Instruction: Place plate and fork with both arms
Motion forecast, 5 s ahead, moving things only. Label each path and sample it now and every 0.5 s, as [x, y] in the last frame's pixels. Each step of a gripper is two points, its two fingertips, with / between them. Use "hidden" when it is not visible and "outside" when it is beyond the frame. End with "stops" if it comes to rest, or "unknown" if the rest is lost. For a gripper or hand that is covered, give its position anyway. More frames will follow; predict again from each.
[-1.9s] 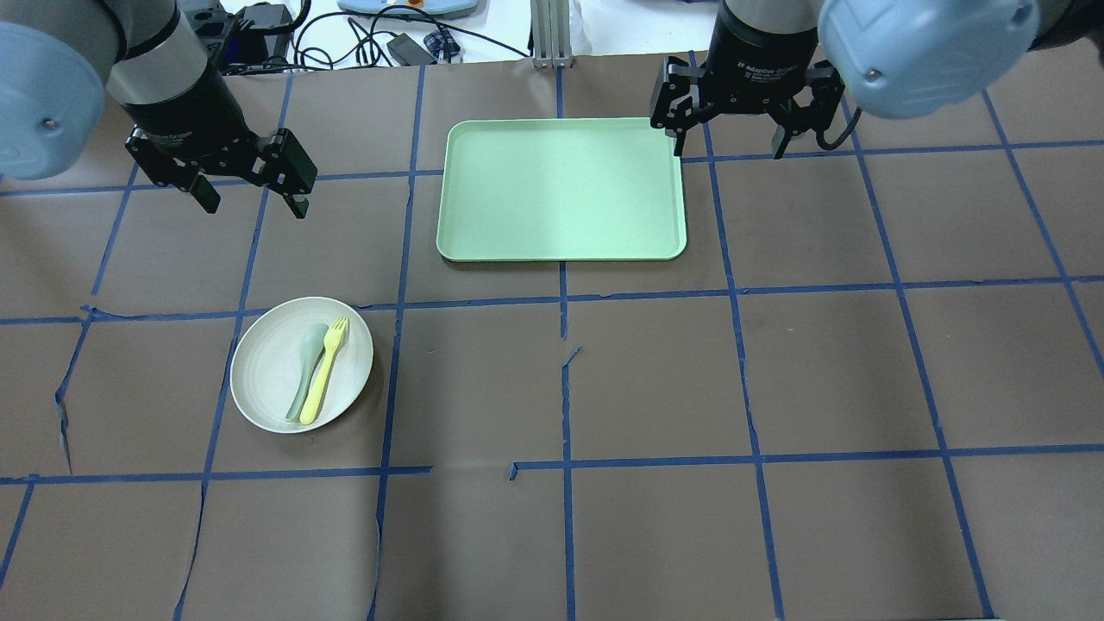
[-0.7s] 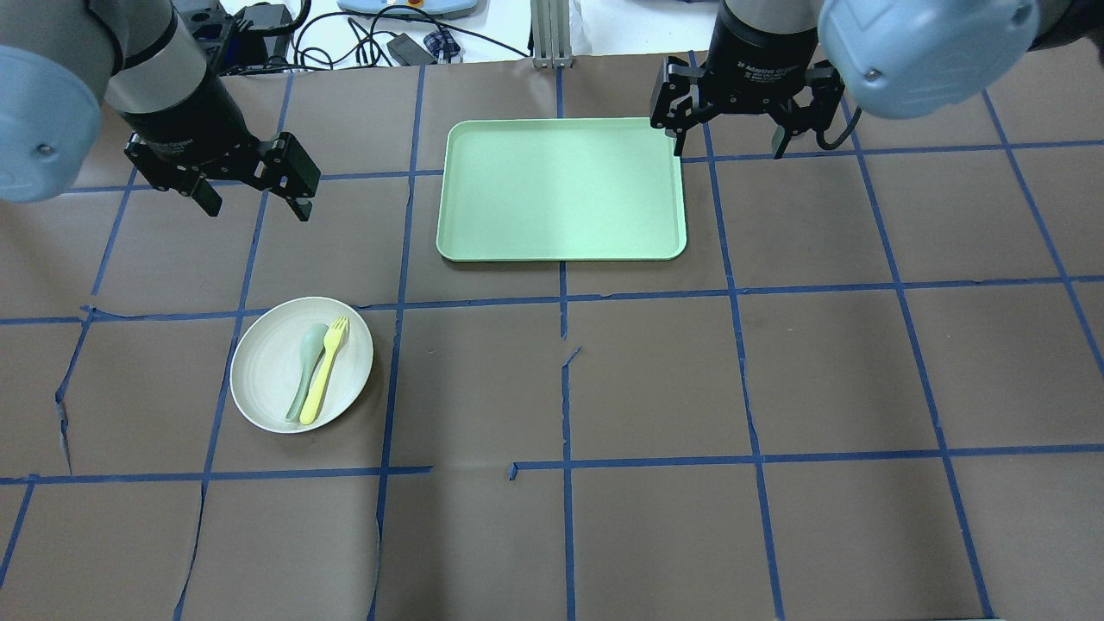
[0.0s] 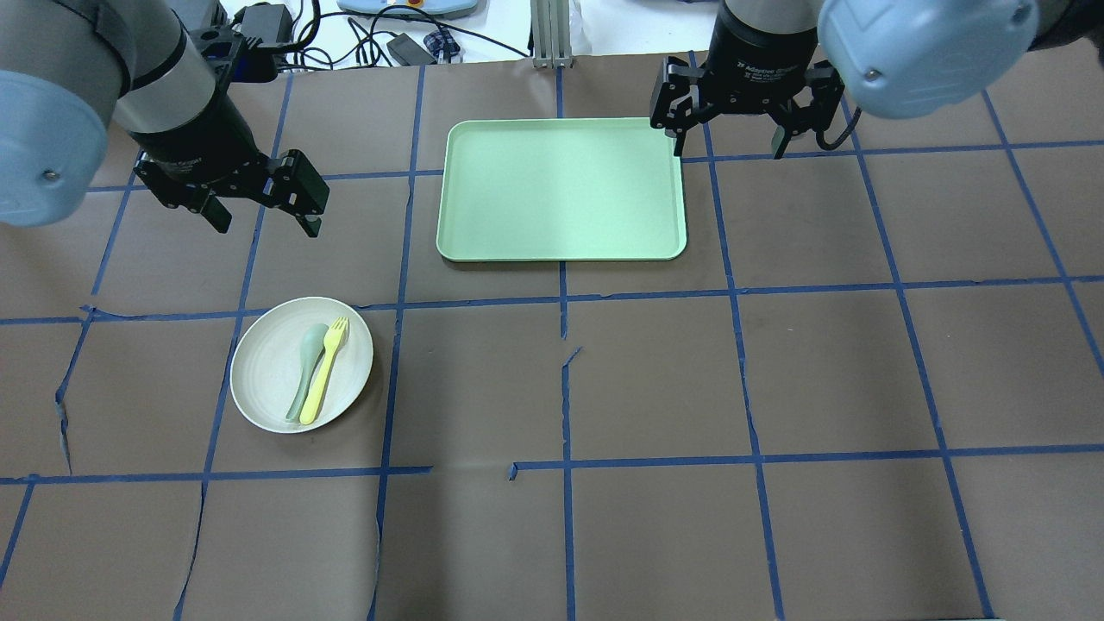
robot's left gripper: [231, 226]/[314, 230] [233, 230]/[315, 233] [233, 232]/[315, 235] [224, 231]/[305, 234] [150, 245]/[232, 240] [129, 309]/[203, 303] [157, 364]/[221, 361] [192, 372]/[249, 372] [216, 379]/[263, 378] [236, 384]/[257, 383] [238, 376]/[246, 375]

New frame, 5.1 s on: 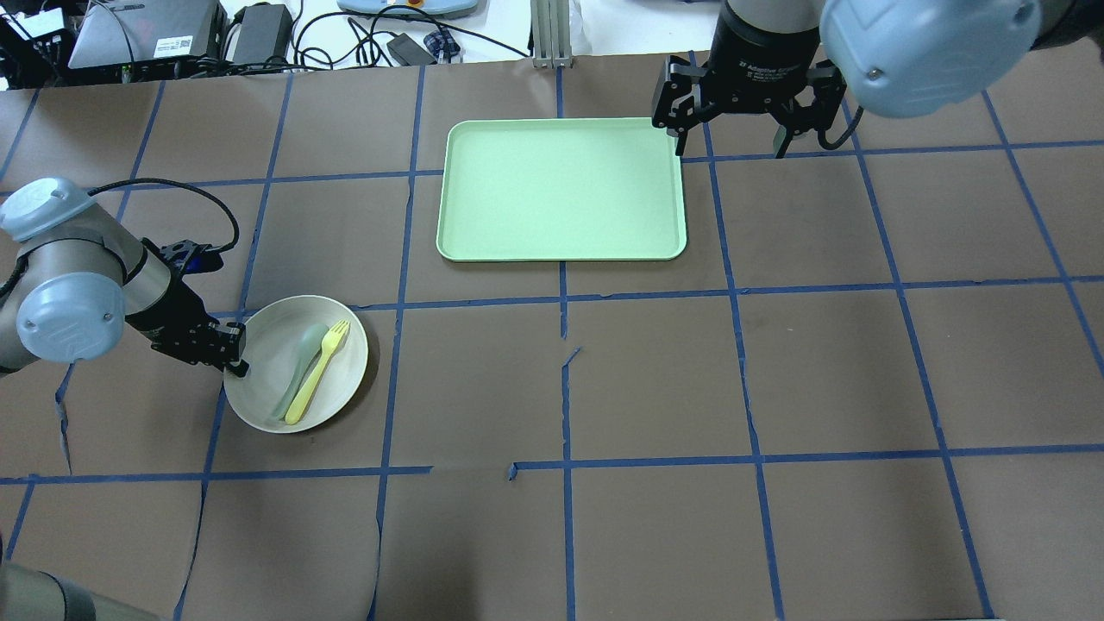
white round plate: [297, 364] [286, 335] [282, 297] [304, 236] [368, 172] [468, 143] [533, 152] [547, 173] [551, 181] stops
yellow plastic fork: [317, 371] [307, 345] [305, 310] [328, 250] [392, 189] [490, 158] [552, 164] [566, 185] [570, 192] stops
pale green spoon: [300, 369] [290, 341] [288, 304] [309, 245] [373, 183] [473, 155] [536, 162] [550, 183] [553, 191] stops
robot's left gripper: [236, 371]/[244, 371] [221, 344]/[225, 343] [214, 310]/[217, 309] [233, 241]/[235, 241] [304, 166]/[306, 166] [408, 146]/[410, 146] [472, 161]/[475, 161] [488, 183]/[490, 182] [490, 188]/[493, 187] [470, 189]/[502, 179] [385, 160]/[441, 150]

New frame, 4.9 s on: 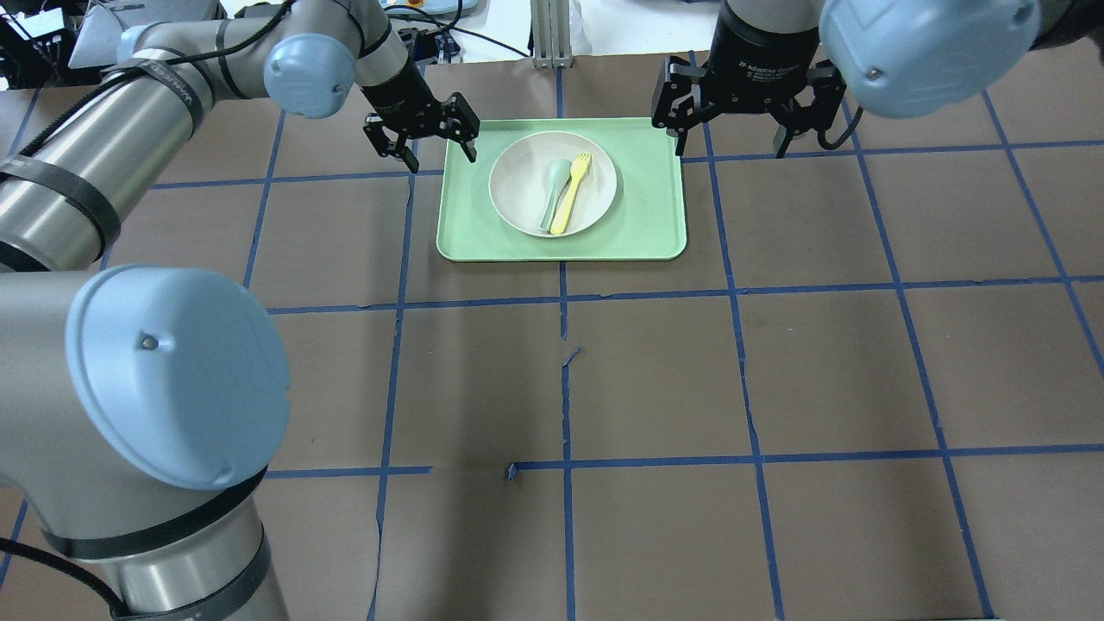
robot's left gripper: [416, 169]/[468, 158] [298, 137]/[364, 129] [216, 128]/[298, 121] [206, 178]/[291, 173] [209, 193]/[293, 188] [214, 195]/[298, 190] [213, 198]/[296, 193] [219, 216]/[301, 211] [222, 221]/[304, 216] [224, 210]/[305, 204] [223, 204]/[304, 198]
robot's right gripper: [683, 147]/[773, 150] [679, 138]/[768, 141] [672, 113]/[757, 116] [659, 100]/[737, 101] [632, 109]/[700, 114] [607, 139]/[662, 148] [574, 164]/[620, 174] [564, 173]/[597, 180] [563, 181]/[593, 187] [563, 190]/[590, 196] [566, 197]/[591, 202]

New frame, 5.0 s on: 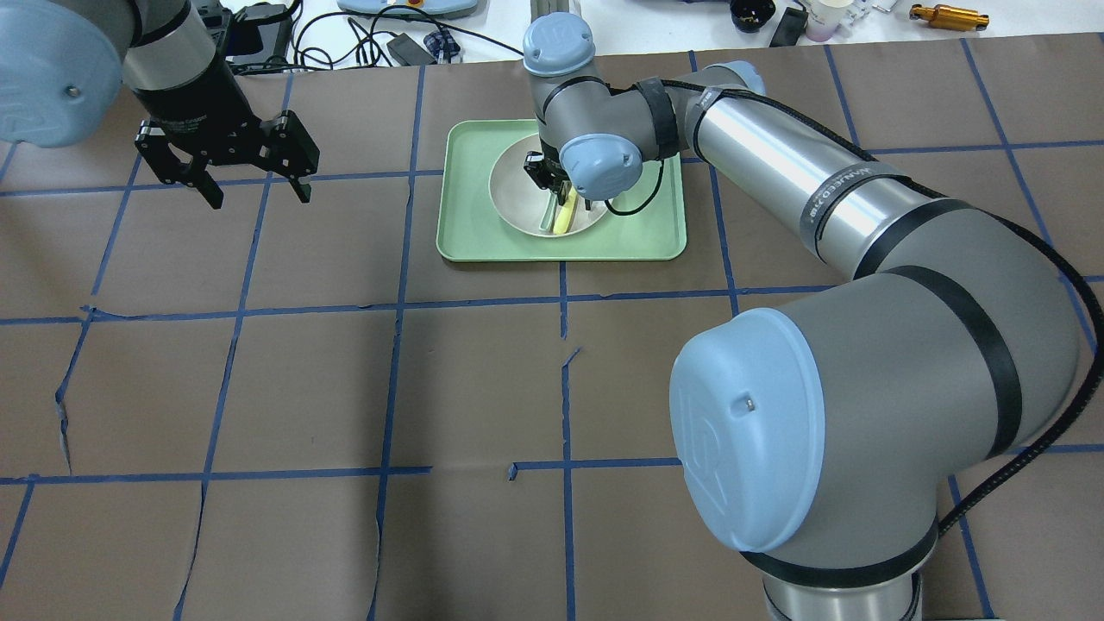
yellow plastic fork: [571, 193] [571, 193] [571, 193] [571, 192] [574, 183] [617, 185] [642, 191] stops
robot's left gripper: [223, 204]/[304, 198] [225, 200]/[305, 194] [225, 197]/[305, 192] [222, 196]/[302, 191] [223, 196]/[303, 190] [223, 194]/[303, 188] [220, 192]/[301, 186] [220, 192]/[301, 186] [221, 188]/[302, 182] [221, 182]/[302, 176] [210, 174]/[295, 169]
robot's right gripper: [566, 197]/[591, 202] [564, 198]/[587, 202] [567, 199]/[583, 202] [569, 199]/[580, 201] [574, 186]/[586, 187] [635, 174]/[647, 173] [637, 197]/[649, 197] [626, 198]/[650, 198] [624, 180]/[680, 178] [675, 144]/[744, 141] [738, 116]/[824, 113]

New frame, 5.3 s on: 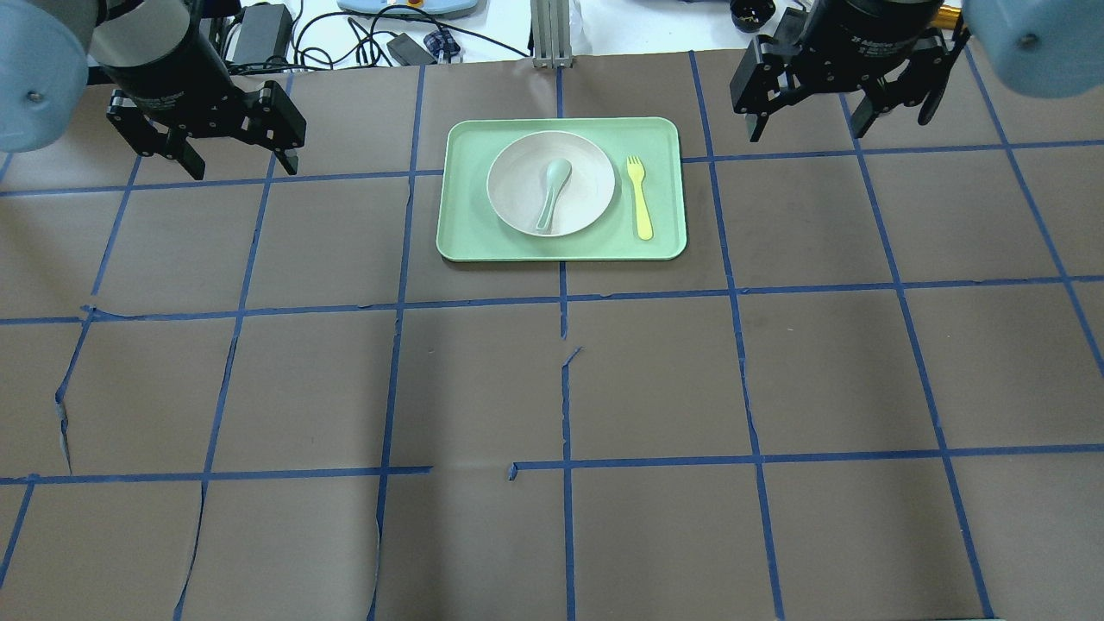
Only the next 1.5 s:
robot's right gripper: [755, 133]/[850, 130] [757, 168]/[852, 167] stops

